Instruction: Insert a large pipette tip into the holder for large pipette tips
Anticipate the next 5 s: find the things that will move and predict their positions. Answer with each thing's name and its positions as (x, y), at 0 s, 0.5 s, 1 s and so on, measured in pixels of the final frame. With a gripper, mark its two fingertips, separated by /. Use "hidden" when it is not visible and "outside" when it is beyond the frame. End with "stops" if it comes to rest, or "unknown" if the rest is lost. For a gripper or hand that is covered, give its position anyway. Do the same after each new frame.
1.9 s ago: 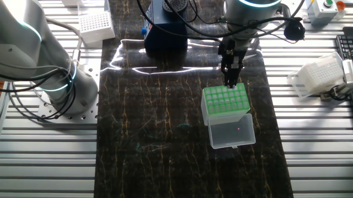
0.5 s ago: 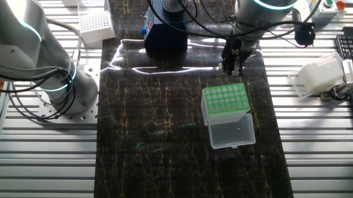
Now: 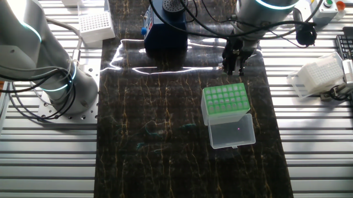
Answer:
gripper: (225, 72)/(225, 72) (234, 66)/(234, 66) (248, 52)/(248, 52) (251, 51)/(251, 51) (263, 60)/(263, 60) (266, 57)/(266, 57) (269, 55)/(269, 55) (267, 55)/(267, 55) (269, 55)/(269, 55) (267, 55)/(267, 55) (254, 53)/(254, 53)

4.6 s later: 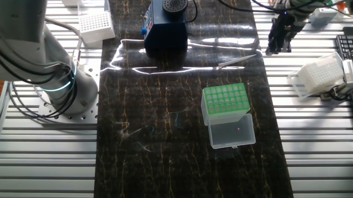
gripper: (267, 53)/(267, 53) (251, 53)/(251, 53) (244, 50)/(244, 50) (242, 53)/(242, 53) (243, 59)/(243, 59) (242, 58)/(242, 59) stops

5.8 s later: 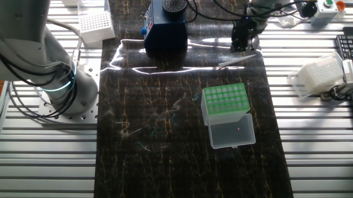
large translucent pipette tip: (236, 61) (236, 61) (236, 61) (236, 61) (236, 61) (236, 61) (236, 61) (238, 61) (238, 61) (234, 51) (227, 47)
gripper: (232, 53)/(232, 53) (229, 57)/(229, 57) (228, 59)/(228, 59) (228, 59)/(228, 59) (226, 59)/(228, 64) (224, 62)/(225, 67) (221, 64)/(223, 69) (222, 65)/(222, 67) (221, 62)/(221, 64) (217, 54)/(218, 56) (213, 50)/(214, 52)

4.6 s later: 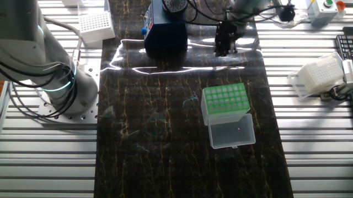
large translucent pipette tip: (233, 49) (226, 46) (222, 47) (222, 47) (222, 47) (222, 48) (222, 48) (223, 48) (224, 48) (227, 47) (230, 49)
blue vortex mixer: (166, 23) (166, 23) (166, 23) (166, 23) (166, 23) (166, 23) (166, 23) (166, 23) (188, 22) (231, 20) (245, 21)
gripper: (217, 54)/(217, 56) (212, 49)/(212, 51) (206, 49)/(206, 52) (206, 49)/(206, 51) (207, 49)/(207, 51) (206, 49)/(207, 51) (206, 49)/(207, 52) (206, 49)/(207, 51) (206, 49)/(207, 51) (208, 48)/(209, 50) (212, 49)/(213, 52)

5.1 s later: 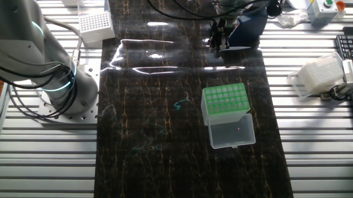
large translucent pipette tip: (231, 49) (235, 45) (231, 47) (225, 49) (221, 51) (219, 48) (218, 47) (221, 48) (224, 48) (222, 49) (219, 49)
gripper: (214, 48)/(214, 50) (217, 44)/(217, 46) (217, 44)/(217, 46) (208, 49)/(209, 52) (201, 50)/(202, 52) (201, 48)/(202, 50) (202, 49)/(202, 51) (207, 46)/(208, 48) (210, 49)/(210, 51) (204, 46)/(205, 48) (201, 48)/(202, 50)

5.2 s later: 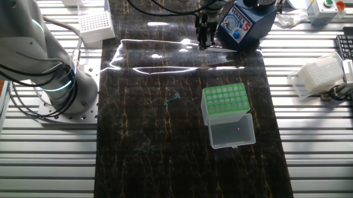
large translucent pipette tip: (218, 50) (215, 56) (218, 73) (226, 85) (227, 87) stops
gripper: (202, 48)/(202, 50) (202, 48)/(202, 49) (203, 48)/(203, 48) (204, 50)/(204, 50) (208, 59)/(208, 59) (208, 65)/(208, 65) (210, 71)/(210, 71) (211, 78)/(212, 80) (213, 81)/(215, 85) (218, 81)/(220, 86) (222, 85)/(225, 89)

